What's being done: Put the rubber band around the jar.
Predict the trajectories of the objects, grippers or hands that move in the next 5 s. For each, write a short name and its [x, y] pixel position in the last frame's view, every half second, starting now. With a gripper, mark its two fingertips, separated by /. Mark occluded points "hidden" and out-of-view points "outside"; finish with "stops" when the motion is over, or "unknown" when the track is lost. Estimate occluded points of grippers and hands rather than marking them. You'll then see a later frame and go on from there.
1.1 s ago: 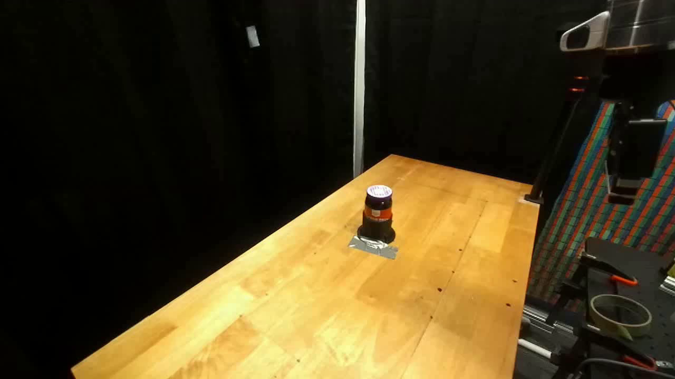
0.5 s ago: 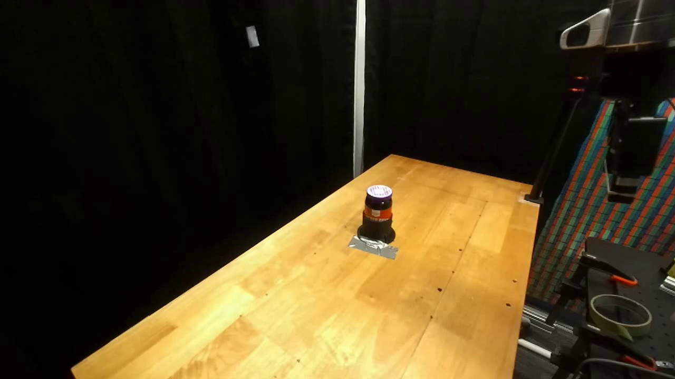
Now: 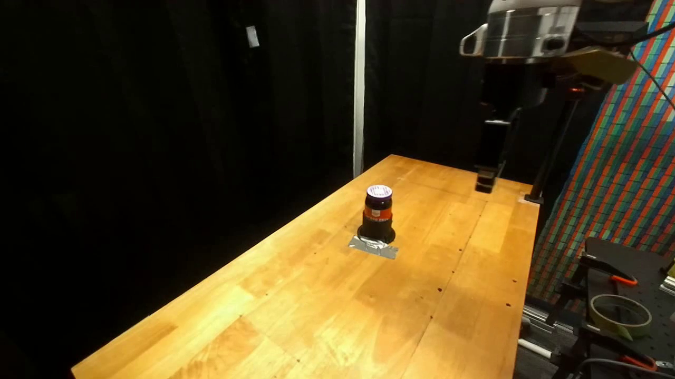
thin pale rubber band: [488, 178] [446, 180] [405, 182] [371, 184] [372, 187] [376, 195] [379, 199] [382, 204] stops
gripper: [498, 168]/[488, 189] [411, 177]/[391, 192] [388, 181]/[366, 194] [382, 182]/[360, 195] [384, 183]/[361, 196] [388, 195]/[366, 207] [398, 203]/[379, 211] [407, 210]/[389, 218] [406, 217]/[397, 221] [406, 215]/[405, 215] [406, 198]/[404, 198]

